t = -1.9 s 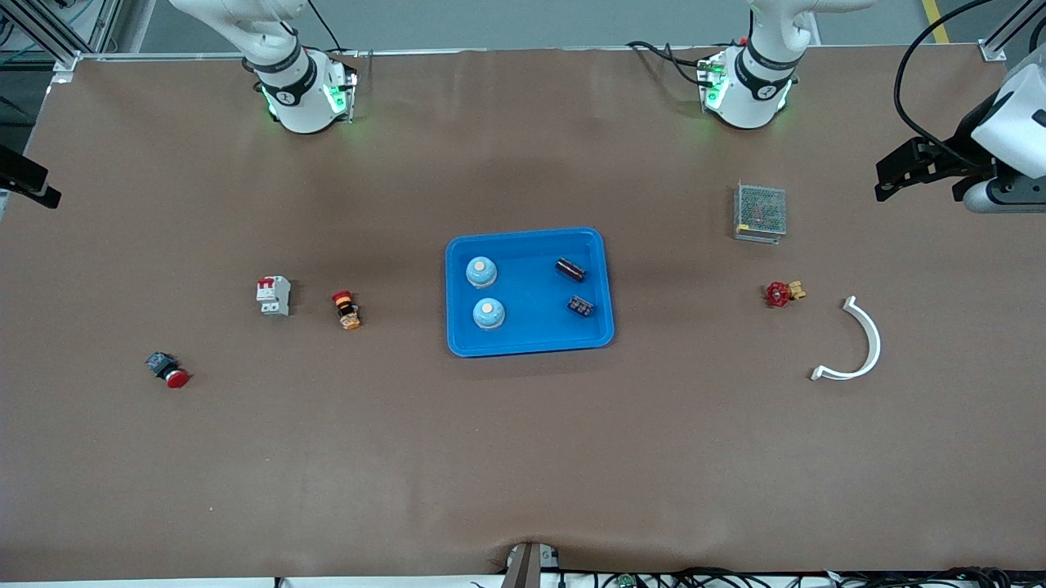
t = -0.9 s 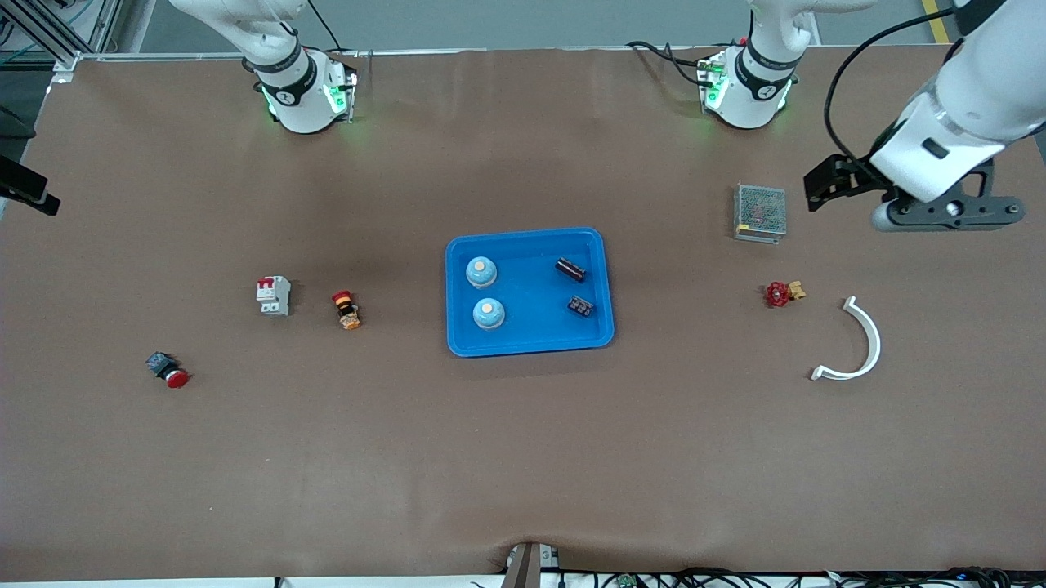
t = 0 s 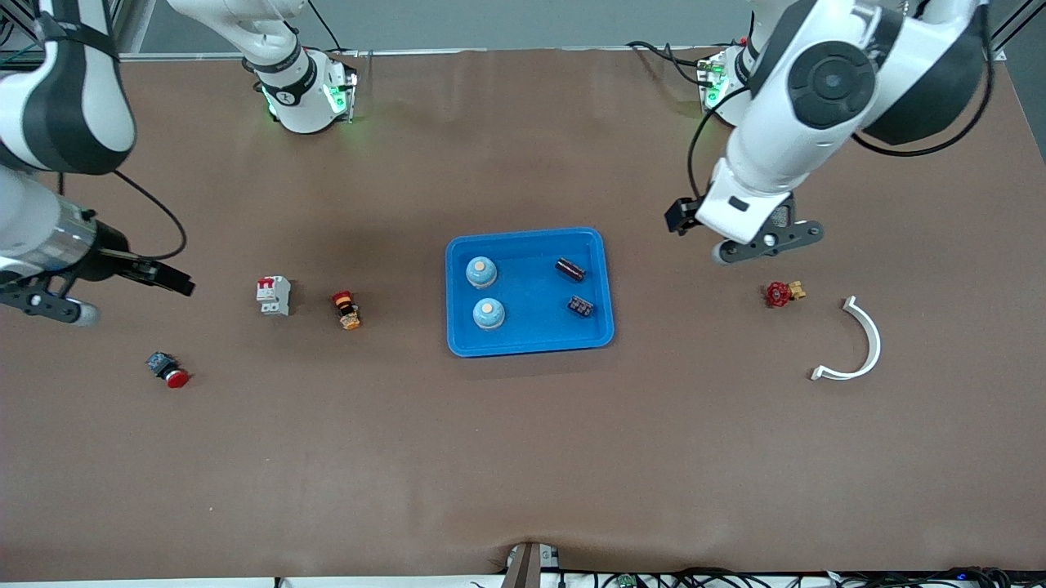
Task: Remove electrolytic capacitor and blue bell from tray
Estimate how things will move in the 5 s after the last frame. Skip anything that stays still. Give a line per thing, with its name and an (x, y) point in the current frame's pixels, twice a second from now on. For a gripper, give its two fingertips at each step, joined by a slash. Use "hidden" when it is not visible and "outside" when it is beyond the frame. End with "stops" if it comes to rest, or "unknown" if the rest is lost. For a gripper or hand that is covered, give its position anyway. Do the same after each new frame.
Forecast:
robot's left gripper: (682, 230)/(739, 216) (623, 239)/(672, 217) (590, 239)/(631, 211) (565, 256)/(590, 229) (563, 273)/(582, 249) (562, 277)/(577, 255) (565, 282)/(579, 261) (558, 280)/(572, 261) (558, 276)/(570, 259) (559, 277)/(567, 266) (578, 278)/(588, 265)
robot's right gripper: (139, 276)/(189, 290) (257, 269)/(299, 294) (370, 267)/(405, 296) (429, 271)/(455, 302) (439, 261)/(454, 298) (455, 256)/(464, 294) (467, 251)/(474, 288) (473, 254)/(480, 291) (477, 264)/(481, 289) (470, 246)/(480, 272) (419, 243)/(442, 263)

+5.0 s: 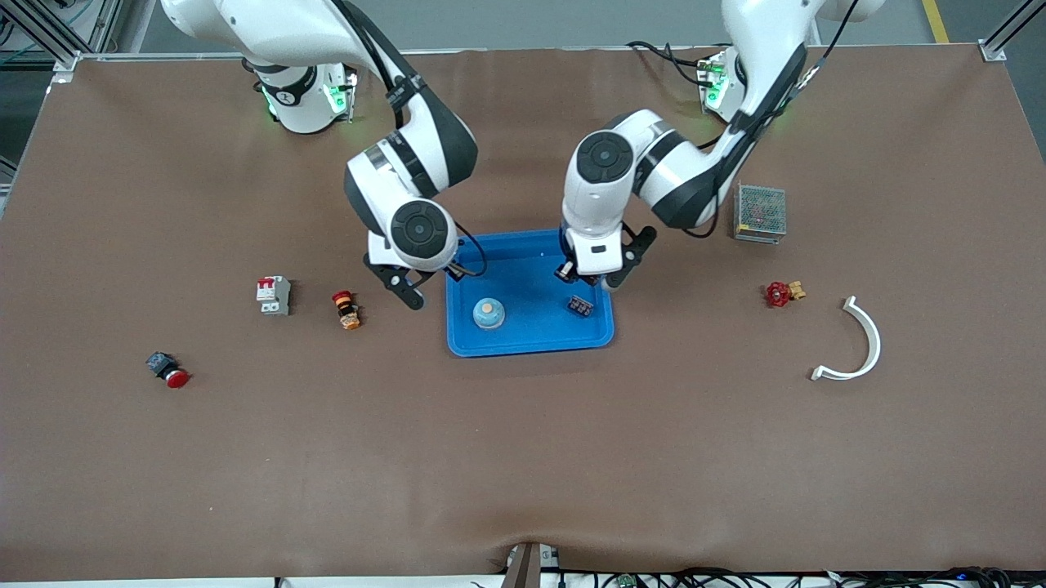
blue bell: hidden (347, 250) (243, 246) (185, 272) (188, 303) (193, 329) (214, 343) (225, 346) (227, 346) (227, 346) hidden
robot's left gripper: (575, 277)/(585, 265) (658, 299)/(670, 287) (695, 301)/(708, 290) (716, 302)/(729, 291) (726, 301)/(738, 290) (739, 292)/(751, 281) (742, 281)/(753, 270) (738, 277)/(749, 267) (731, 283)/(753, 264) (726, 299)/(761, 271) (709, 313)/(745, 284)
robot's right gripper: (423, 242)/(445, 262) (326, 244)/(356, 257) (227, 241)/(260, 249) (168, 270)/(202, 275) (169, 302)/(199, 308) (174, 329)/(202, 336) (196, 343)/(221, 351) (209, 345)/(232, 354) (211, 345)/(234, 354) (204, 334)/(236, 353) (258, 327)/(275, 366)

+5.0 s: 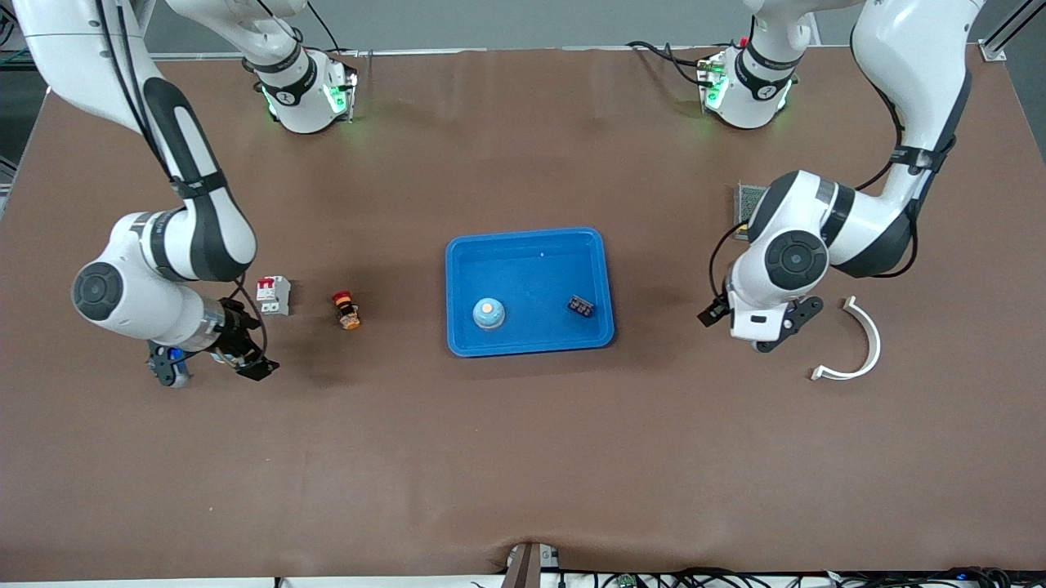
robot's left gripper: (712, 313)/(747, 284) (654, 316)/(686, 284) (606, 318)/(634, 283) (574, 315)/(598, 279) (571, 310)/(590, 280) (570, 312)/(585, 287) (572, 309)/(580, 296) (574, 323)/(581, 310) (647, 332)/(658, 319) (740, 347)/(751, 335) (768, 332)/(780, 322)
robot's right gripper: (256, 327)/(272, 366) (303, 322)/(317, 364) (383, 310)/(391, 354) (438, 303)/(440, 345) (465, 294)/(465, 336) (477, 284)/(480, 324) (476, 294)/(478, 334) (479, 300)/(481, 339) (487, 293)/(491, 333) (487, 297)/(490, 330) (486, 304)/(488, 332)

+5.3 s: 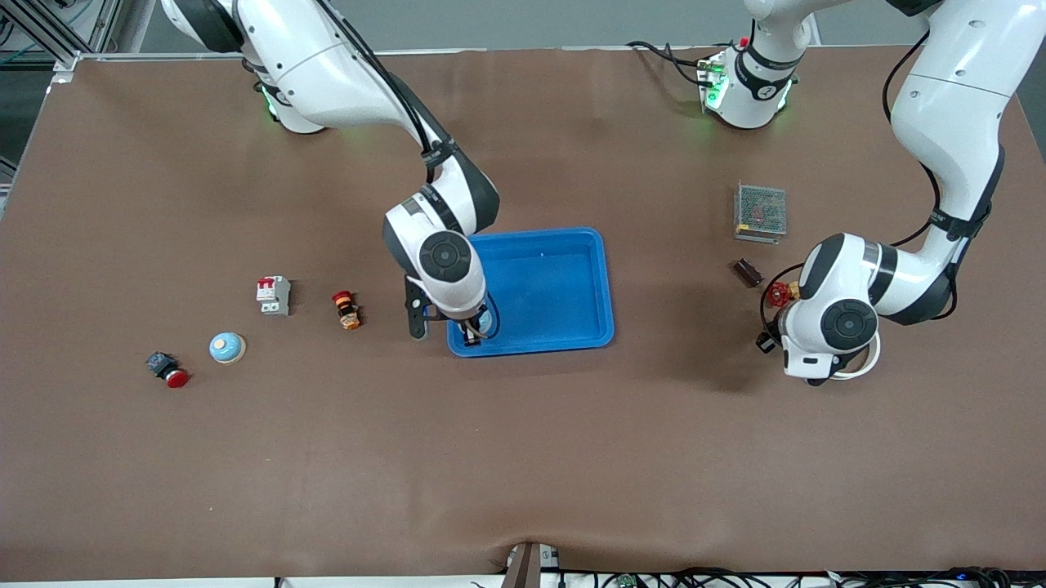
blue bell: (477, 320) (427, 319) (376, 319) (334, 324) (308, 337) (291, 345) (282, 346) (283, 346) (290, 345) stops
robot's left gripper: (770, 330)/(781, 320) (759, 330)/(771, 320) (747, 341)/(772, 319) (763, 371)/(803, 345) (790, 376)/(838, 355) (822, 346)/(880, 331) (880, 269)/(947, 262) (866, 242)/(933, 238) (865, 242)/(932, 238) (865, 240)/(932, 235) (855, 239)/(921, 234)
robot's right gripper: (471, 305)/(475, 335) (416, 309)/(438, 332) (357, 330)/(385, 346) (323, 317)/(352, 328) (288, 336)/(319, 341) (275, 348)/(306, 349) (265, 349)/(296, 348) (266, 348)/(296, 349) (274, 346)/(304, 348) (280, 343)/(309, 346) (261, 328)/(305, 334)

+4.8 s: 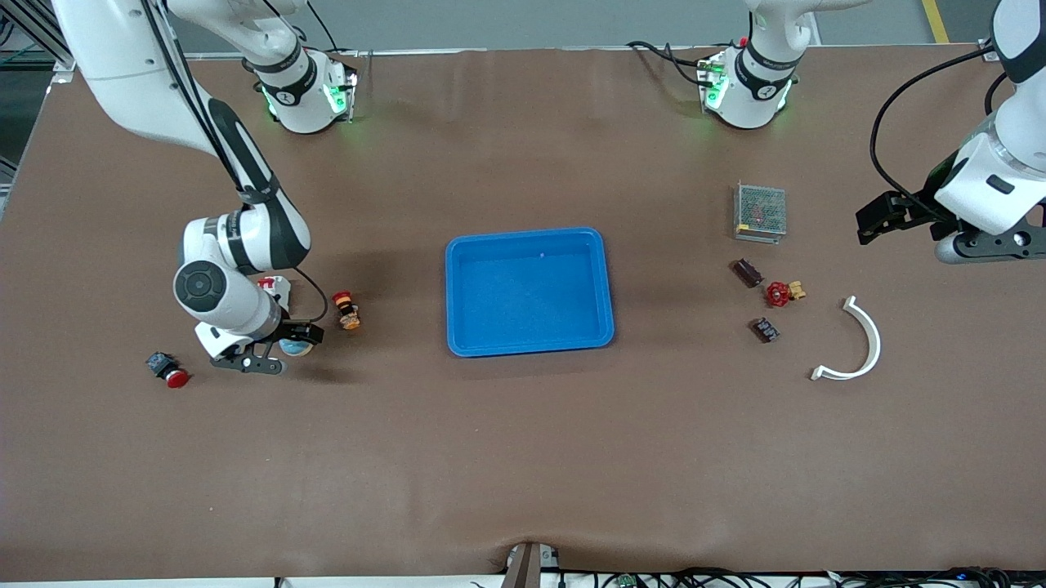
robot's left gripper: (863, 239)/(929, 235) (847, 239)/(913, 234) (843, 242)/(908, 237) (840, 244)/(904, 239) (838, 251)/(902, 246) (842, 252)/(906, 248) (851, 251)/(917, 248) (858, 243)/(927, 242) (868, 228)/(937, 229) (872, 212)/(940, 212) (872, 210)/(939, 211)
robot's right gripper: (270, 335)/(313, 340) (247, 322)/(294, 330) (211, 314)/(263, 321) (131, 277)/(195, 283) (35, 220)/(107, 232) outside/(48, 189) stops

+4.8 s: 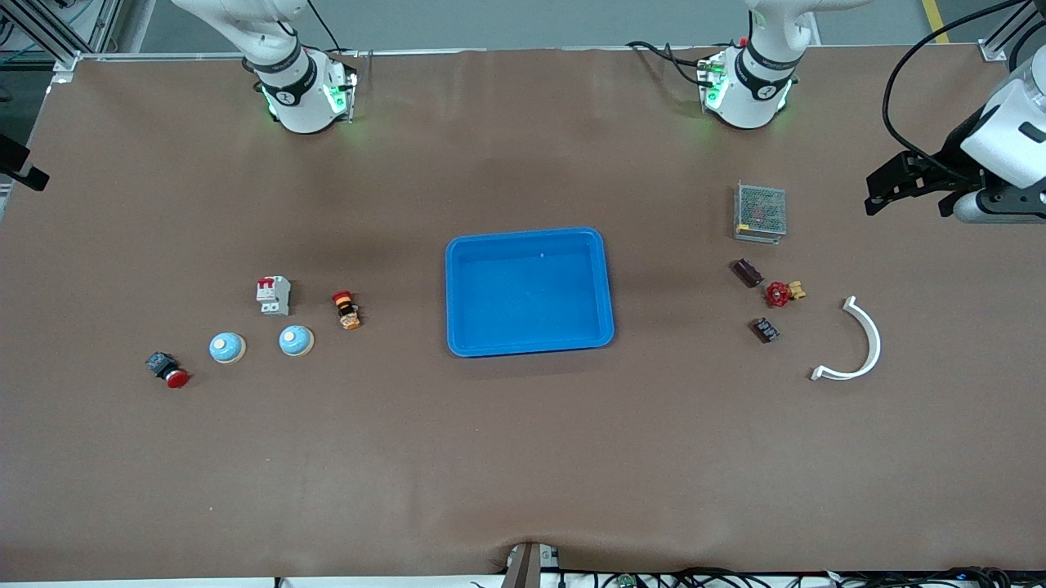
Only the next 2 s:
robot's left gripper: (870, 210)/(937, 211) (880, 207)/(949, 206) stops

